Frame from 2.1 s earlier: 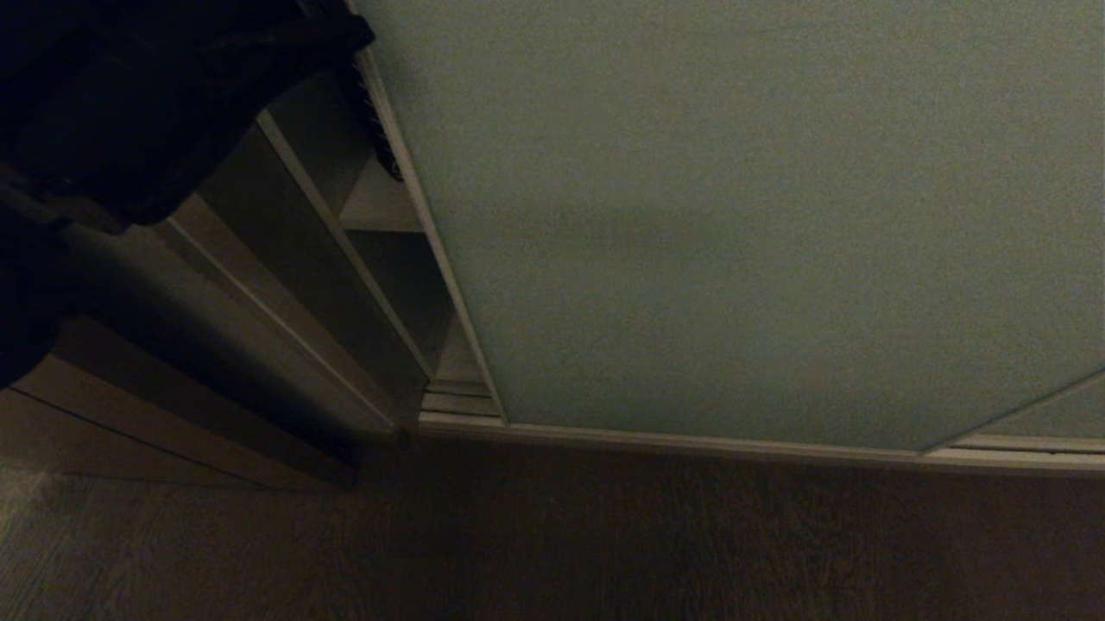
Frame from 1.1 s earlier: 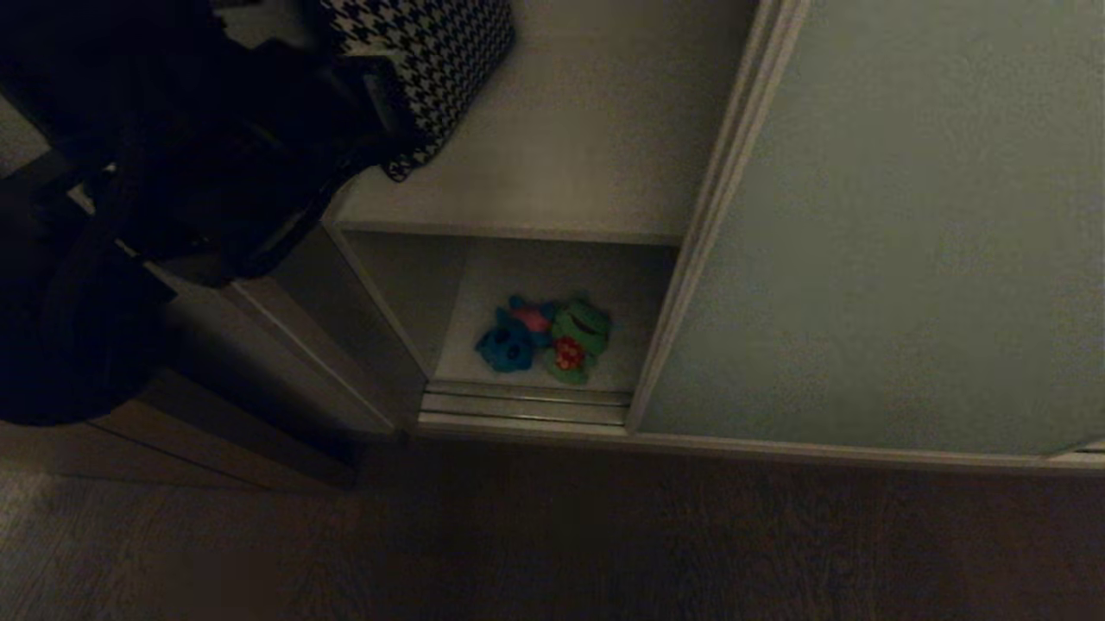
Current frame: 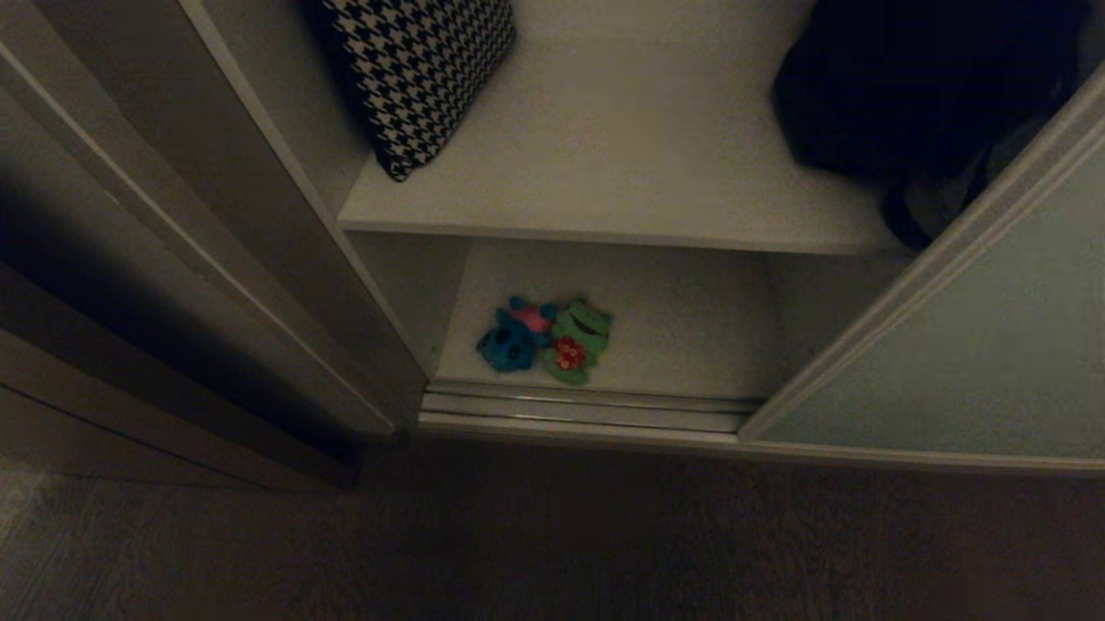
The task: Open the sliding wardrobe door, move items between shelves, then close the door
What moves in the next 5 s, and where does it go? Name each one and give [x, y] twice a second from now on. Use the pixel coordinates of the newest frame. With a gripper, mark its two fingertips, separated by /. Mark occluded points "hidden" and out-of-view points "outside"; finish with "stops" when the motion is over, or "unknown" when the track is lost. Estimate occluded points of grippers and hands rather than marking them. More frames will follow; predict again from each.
pale green sliding door: [984, 350] [999, 381] [1011, 401] [1019, 408] [1023, 411] [1023, 411] [1024, 411] [1026, 404] [1027, 392] [1027, 379] [1028, 373]
green plush frog: [577, 338] [577, 338] [577, 338] [577, 338] [577, 338] [577, 338] [577, 338] [577, 325] [578, 298] [579, 268] [580, 251]
blue and pink plush koala: [516, 335] [516, 335] [516, 335] [516, 335] [516, 335] [516, 335] [516, 335] [514, 320] [510, 293] [505, 262] [502, 245]

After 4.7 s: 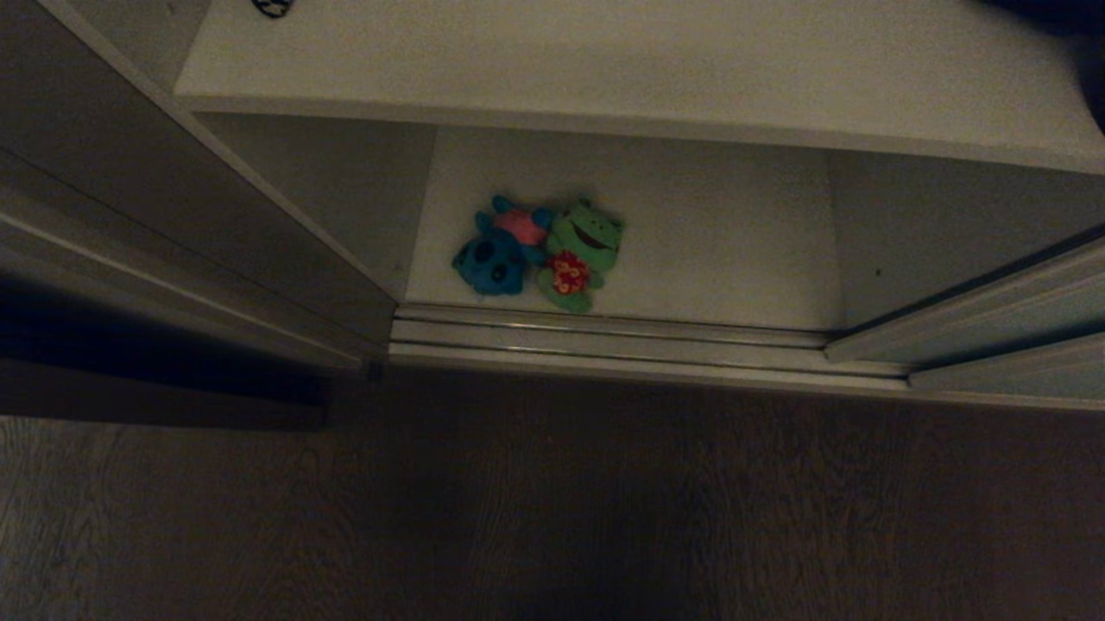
pale green sliding door: [1027, 373] [1029, 374] [1030, 381] [1031, 404] [1031, 414] stops
green plush frog: [580, 254] [580, 248] [580, 254] [581, 274] stops
blue and pink plush koala: [502, 248] [501, 242] [501, 247] [501, 266] stops
robot's left gripper: outside outside outside outside outside outside [263, 554]/[264, 554] [385, 562]/[386, 563] [442, 525]/[444, 525] [493, 428]/[494, 428] [525, 387]/[526, 387]

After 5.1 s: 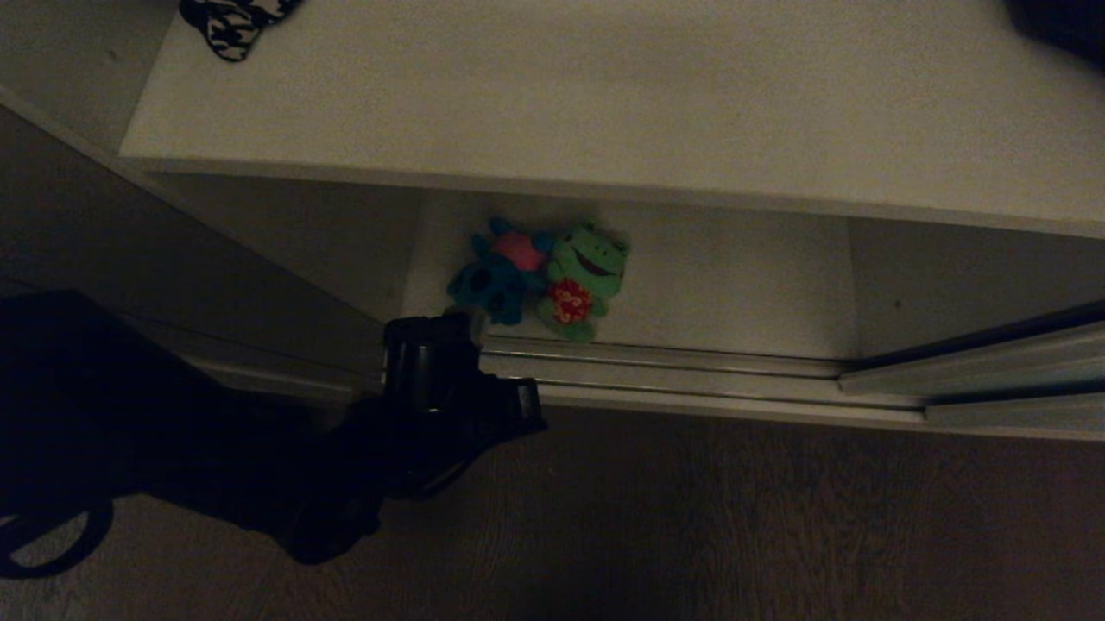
green plush frog: [582, 281] [582, 281] [582, 281] [582, 281] [582, 281] [581, 281] [576, 294] [569, 319] [562, 344] [517, 403] [425, 453]
robot's left gripper: [525, 382]/[528, 382] [515, 350]/[558, 349] [520, 328]/[577, 329] [519, 311]/[579, 313] [530, 304]/[589, 307] [541, 298]/[582, 301] [558, 296]/[566, 297] [551, 316]/[559, 316] [535, 348]/[546, 349] [496, 430]/[509, 434] [357, 506]/[371, 515]

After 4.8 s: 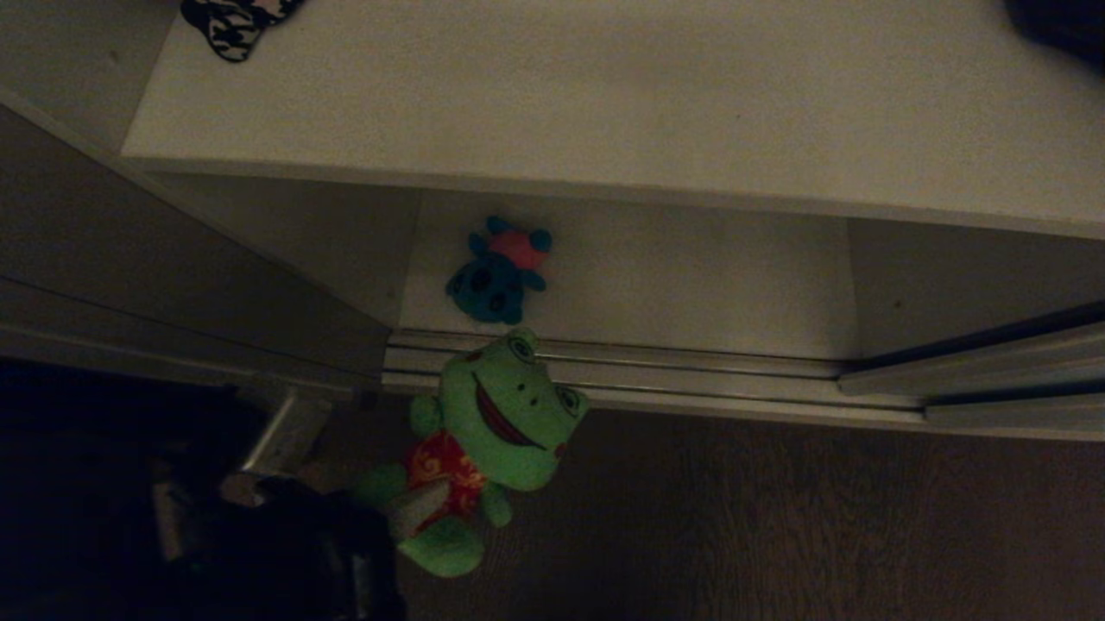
green plush frog: [475, 452] [350, 455] [250, 425] [321, 187] [475, 26] [563, 11] [554, 9] [518, 7] [505, 5] [497, 3] [482, 3]
robot's left gripper: [424, 472]/[438, 478] [246, 604]/outside [138, 455]/[140, 475] [218, 218]/[225, 224] outside outside outside outside outside outside outside

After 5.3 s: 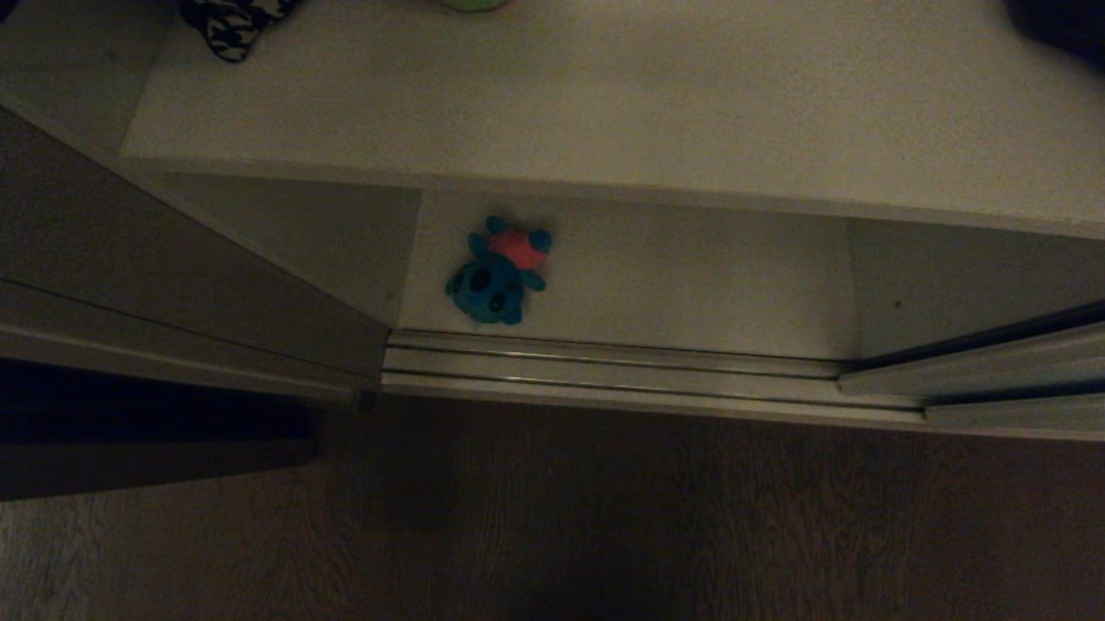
robot's left gripper: outside [309, 37]/[311, 36] [418, 385]/[420, 386] [522, 541]/[524, 542] [599, 535]/[601, 536] [593, 501]/[595, 501] [569, 454]/[570, 454] [563, 364]/[565, 364] [543, 311]/[544, 311] [518, 279]/[550, 280] [496, 261]/[548, 270]

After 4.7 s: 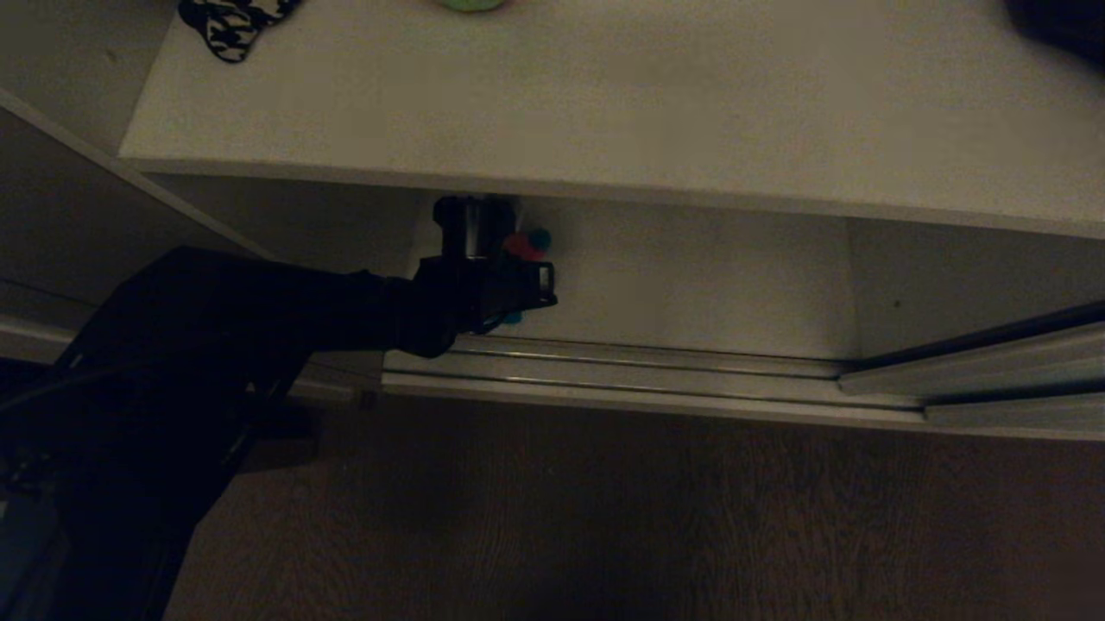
blue and pink plush koala: [499, 271] [492, 268] [496, 270] [508, 276] [510, 277] [513, 282] [518, 314] [503, 373] [468, 328] [498, 147] [654, 29]
robot's left gripper: [510, 266]/[554, 269] [482, 259]/[537, 276] [467, 245]/[526, 267] [468, 272]/[526, 295] [483, 289]/[524, 304] [493, 288]/[519, 295] [503, 322]/[532, 329] [478, 386]/[515, 399] [422, 429]/[466, 459] [474, 138]/[535, 131] [626, 16]/outside

